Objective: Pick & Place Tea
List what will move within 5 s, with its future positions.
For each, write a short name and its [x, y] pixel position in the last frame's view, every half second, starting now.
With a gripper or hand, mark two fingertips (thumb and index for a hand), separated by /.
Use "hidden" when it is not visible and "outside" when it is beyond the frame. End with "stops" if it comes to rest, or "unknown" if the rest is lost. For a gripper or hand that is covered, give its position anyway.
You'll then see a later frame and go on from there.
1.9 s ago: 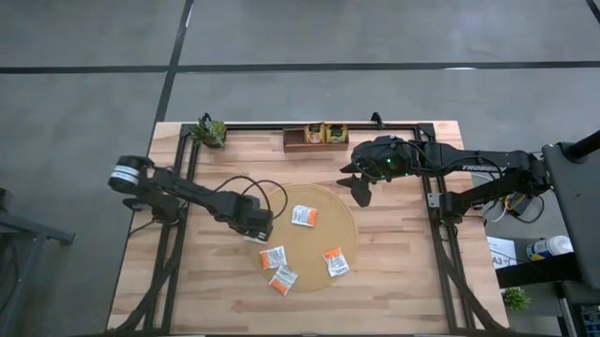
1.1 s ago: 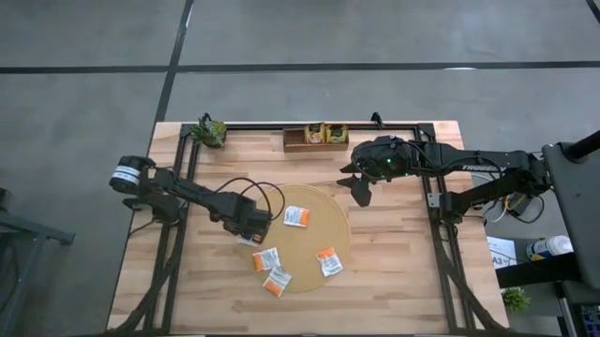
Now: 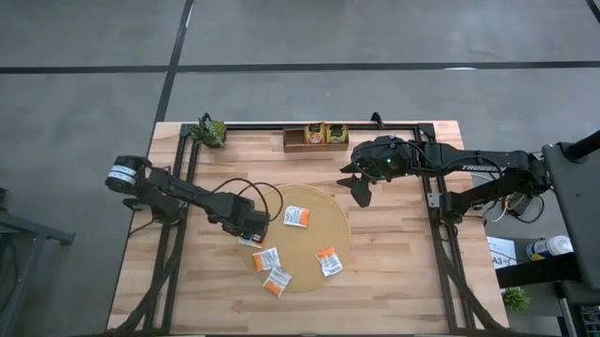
white and orange tea bag: [251, 238] [251, 237] [255, 230] [267, 205] [270, 169] [282, 148] [297, 135] stops
robot's left gripper: [241, 231]/[248, 234] [245, 233]/[247, 234] [249, 225]/[249, 225] [260, 192]/[260, 192] [265, 157]/[265, 157] [276, 135]/[276, 135] [294, 121]/[294, 121] stops

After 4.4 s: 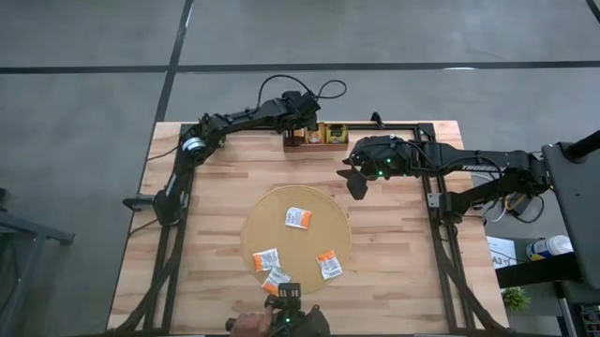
human hand: [263, 327]/[269, 307] [264, 325]/[270, 304] [265, 324]/[270, 301] [265, 323]/[271, 299] [265, 323]/[271, 299] [265, 324]/[271, 299] [265, 325]/[269, 294] [267, 330]/[273, 302] outside outside outside
robot's left gripper: [293, 118]/[293, 118] [293, 119]/[293, 119] [295, 118]/[295, 119] [294, 115]/[294, 120] [294, 115]/[294, 120] [294, 116]/[295, 122] [292, 109]/[292, 123] [295, 109]/[295, 124] [290, 112]/[294, 127] [290, 142]/[296, 157] [289, 173]/[296, 188]

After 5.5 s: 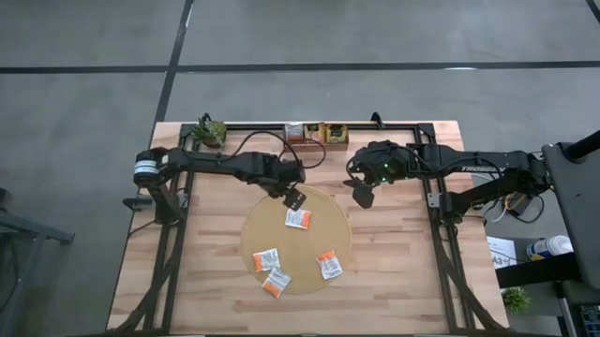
white and orange tea bag: [298, 218] [298, 218] [298, 218] [298, 218] [298, 218] [298, 218] [298, 218] [299, 218] [299, 218] [300, 218] [301, 206]
robot's left gripper: [282, 189]/[293, 198] [284, 196]/[297, 203] [287, 209]/[300, 216] [291, 214]/[305, 220] [287, 210]/[301, 216] [285, 212]/[299, 218] [288, 206]/[302, 210] [291, 206]/[305, 210] [284, 213]/[298, 217] [287, 214]/[298, 217] [292, 214]/[293, 214]
robot's right gripper: [343, 183]/[347, 172] [343, 183]/[347, 172] [344, 184]/[347, 173] [353, 197]/[355, 186] [355, 204]/[357, 194] stops

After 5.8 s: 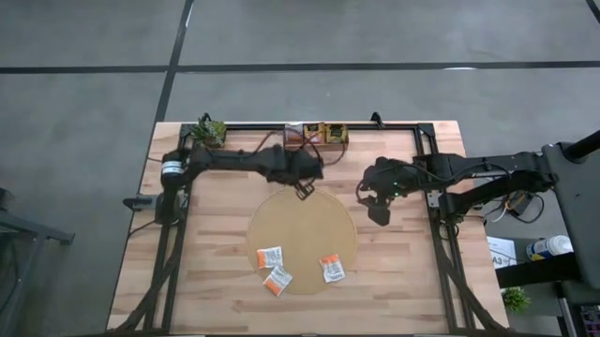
white and orange tea bag: [303, 185] [301, 169] [299, 153] [297, 137] stops
human hand: outside outside outside [257, 335]/[262, 327] [257, 335]/[263, 325] [257, 335]/[263, 323] [256, 335]/[262, 322] [256, 335]/[262, 320] [256, 335]/[262, 319] [256, 335]/[262, 316] [256, 334]/[261, 314]
robot's left gripper: [294, 170]/[294, 170] [286, 133]/[286, 133] [292, 116]/[292, 116] [289, 121]/[289, 121] [290, 126]/[290, 126] [291, 123]/[291, 123] [291, 123]/[291, 123] [291, 124]/[291, 124] [292, 124]/[292, 124] stops
robot's right gripper: [358, 202]/[360, 192] [364, 197]/[367, 187] [364, 191]/[367, 182] [364, 188]/[367, 179] stops

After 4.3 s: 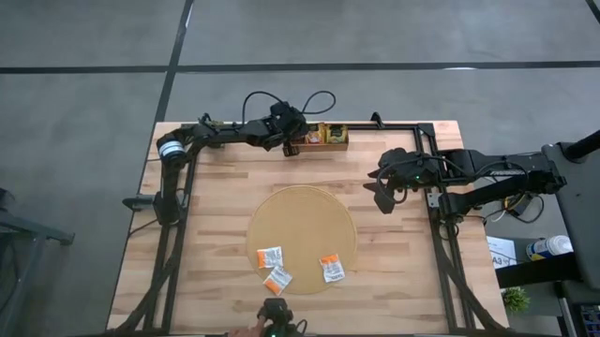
robot's left gripper: [292, 123]/[292, 124] [291, 120]/[293, 126] [292, 122]/[293, 127] [287, 152]/[289, 158] [283, 205]/[283, 212] [280, 223]/[279, 232] [283, 227]/[278, 243] [284, 242]/[277, 256] [282, 247]/[275, 260] [281, 248]/[275, 259] [281, 251]/[280, 253]

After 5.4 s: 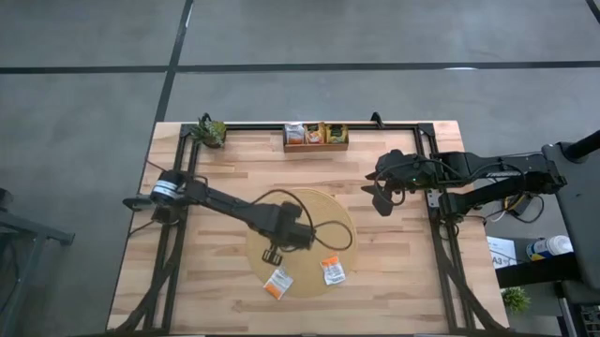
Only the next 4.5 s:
white and orange tea bag: [274, 252] [294, 198] [301, 146] [301, 142] [300, 139] [300, 135] [299, 136] [299, 136] [298, 136] hidden
robot's left gripper: [288, 236]/[288, 236] [301, 178]/[301, 178] [297, 132]/[297, 132] [294, 119]/[294, 120] [292, 119]/[292, 120] [292, 117]/[292, 117] [293, 119]/[293, 119] [290, 118]/[294, 121] [293, 123]/[298, 126] [310, 142]/[314, 146]

